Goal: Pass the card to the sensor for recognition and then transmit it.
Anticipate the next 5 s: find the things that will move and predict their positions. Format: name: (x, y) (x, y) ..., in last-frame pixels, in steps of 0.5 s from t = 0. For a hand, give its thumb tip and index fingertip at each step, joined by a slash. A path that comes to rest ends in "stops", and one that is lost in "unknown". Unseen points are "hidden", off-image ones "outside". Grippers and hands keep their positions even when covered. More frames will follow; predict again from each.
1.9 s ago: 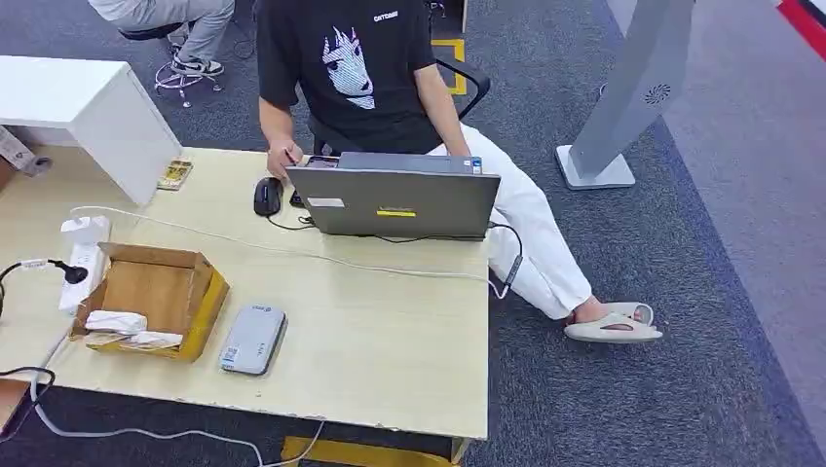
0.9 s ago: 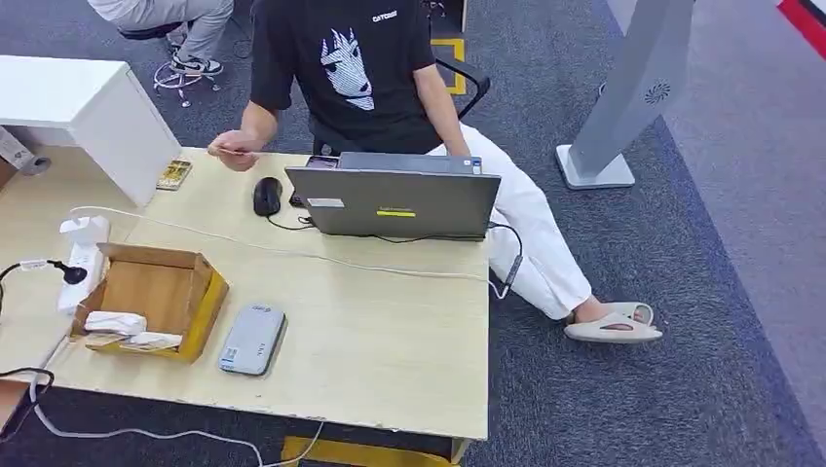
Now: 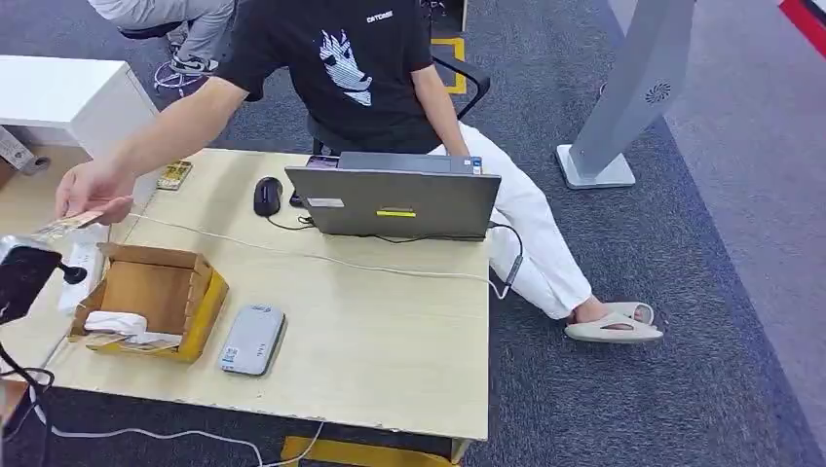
yellow printed card: (70, 223) (130, 229) (155, 231) (173, 285) (177, 355) (186, 370) (186, 360) (198, 353) (221, 348) (230, 346) (231, 347)
yellow printed card: (101, 339) (101, 339) (101, 339) hidden (101, 339) (101, 339) (101, 339) (101, 339) (139, 334) (165, 330) (165, 330)
grey robot hand: outside (133, 244)/(89, 159) (152, 235)/(153, 222) (172, 284)/(173, 275) (195, 357)/(195, 345) (197, 374)/(200, 361) (189, 365)/(191, 351) (199, 357)/(200, 344) (221, 352)/(222, 339) (230, 351)/(231, 337) (231, 352)/(232, 338)
human hand, person in black T-shirt: (75, 212)/(62, 217) (134, 216)/(120, 221) (164, 211)/(152, 214) (196, 215)/(185, 223) (216, 235)/(209, 243) (225, 242)/(218, 248) (228, 243)/(222, 250) (230, 243)/(223, 249) stops
human hand, person in grey trousers: outside outside outside outside (206, 21)/(204, 30) (195, 41)/(192, 50) stops

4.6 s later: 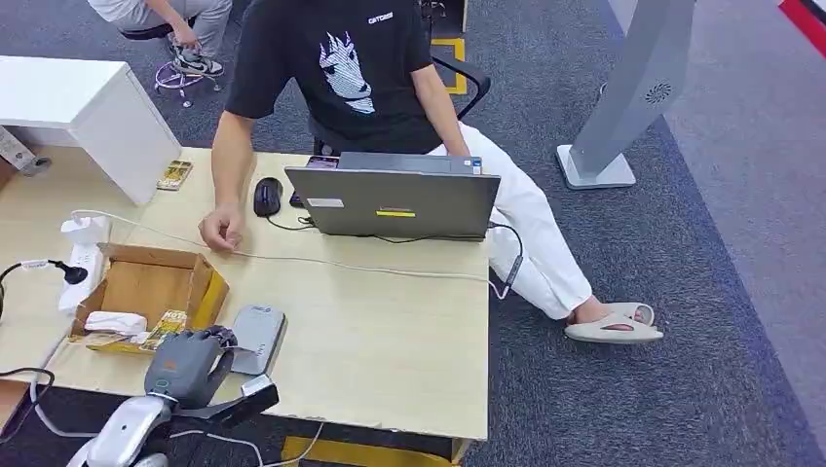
yellow printed card: (230, 346) (231, 347) (214, 334) (150, 264) (85, 194) (206, 182) (226, 250) (223, 262) stops
yellow printed card: (165, 330) (165, 330) (165, 330) (165, 330) (165, 330) (165, 330) (164, 334) (159, 337) (111, 341) (102, 342) (102, 342)
grey robot hand: (230, 351)/(231, 337) (231, 352)/(232, 338) (214, 339)/(216, 326) (146, 269)/(148, 255) (79, 199)/(81, 183) (123, 244)/(102, 161) (120, 289)/(62, 208) (126, 366)/(40, 288) (137, 387)/(42, 298) (139, 397)/(78, 303) (133, 402)/(82, 310)
human hand, person in black T-shirt: (232, 244)/(227, 252) (232, 243)/(228, 250) (232, 241)/(228, 249) (161, 213)/(157, 223) (90, 184)/(86, 197) (192, 177)/(187, 186) (148, 252)/(133, 268) (146, 332)/(132, 343) (142, 337)/(126, 357) (132, 270)/(121, 281) (189, 231)/(176, 239)

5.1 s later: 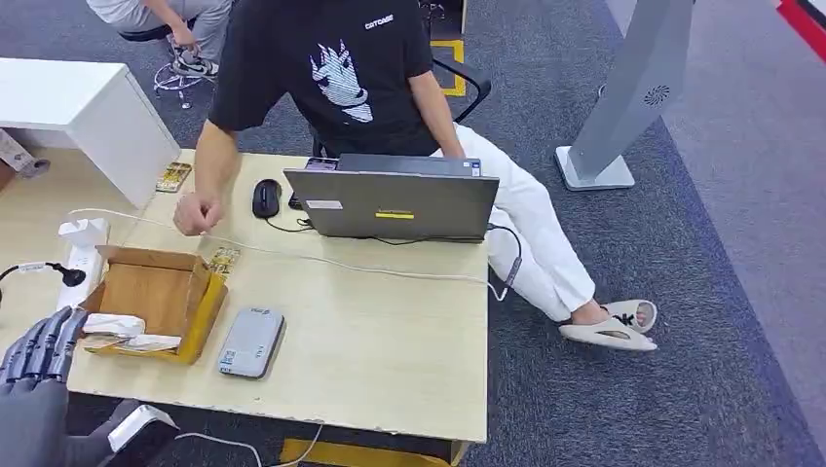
yellow printed card: (102, 342) (102, 342) (102, 342) (102, 342) (102, 342) (102, 342) (102, 342) (102, 342) hidden (159, 343) (159, 343)
grey robot hand: (132, 403)/(81, 312) (110, 422)/(83, 332) outside outside (83, 388)/(65, 311) (106, 384)/(94, 308) (145, 378)/(143, 303) (166, 369)/(171, 307) (161, 357)/(167, 324) (157, 350)/(163, 334) (157, 350)/(162, 334)
human hand, person in black T-shirt: (204, 226)/(190, 233) (240, 217)/(228, 227) (265, 199)/(252, 209) (291, 178)/(282, 202) (300, 175)/(296, 205) (264, 199)/(256, 221) (208, 231)/(190, 246) (177, 249)/(154, 261) stops

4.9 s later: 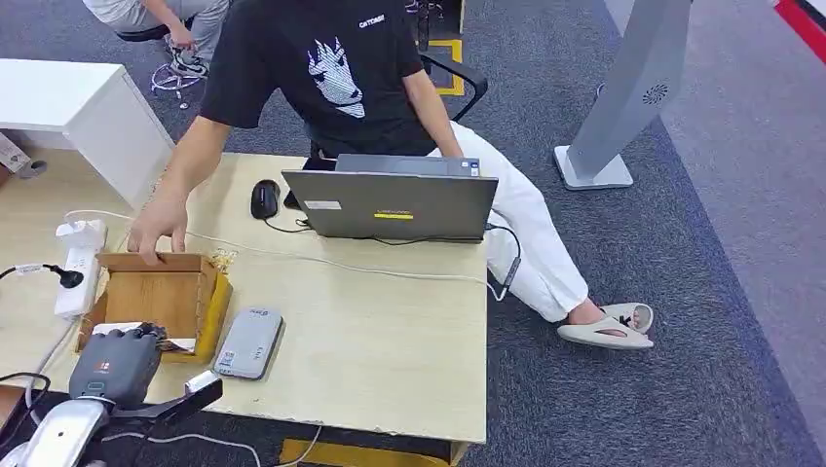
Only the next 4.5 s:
yellow printed card: (223, 262) (223, 262) (223, 262) (223, 262) (226, 257) (230, 252) (220, 215) stops
yellow printed card: (159, 343) (159, 343) (96, 214) (71, 160) (141, 191) (232, 239) (229, 191) (225, 199) (223, 206) (223, 206)
yellow printed card: hidden (174, 174) (174, 174) (174, 174) (174, 174) (174, 174) (174, 174) (164, 257) (136, 322) (119, 339)
grey robot hand: (157, 350)/(163, 334) (157, 350)/(161, 334) (83, 222)/(87, 206) (55, 176)/(62, 151) (93, 212)/(81, 163) (145, 263)/(108, 188) outside outside outside outside
human hand, person in black T-shirt: (178, 250)/(155, 263) (179, 252)/(156, 264) (108, 195)/(89, 221) (75, 153)/(69, 175) (144, 183)/(139, 198) (237, 230)/(228, 239) (228, 182)/(219, 194) (171, 245)/(164, 256) (142, 310)/(138, 323) (139, 332)/(133, 348)

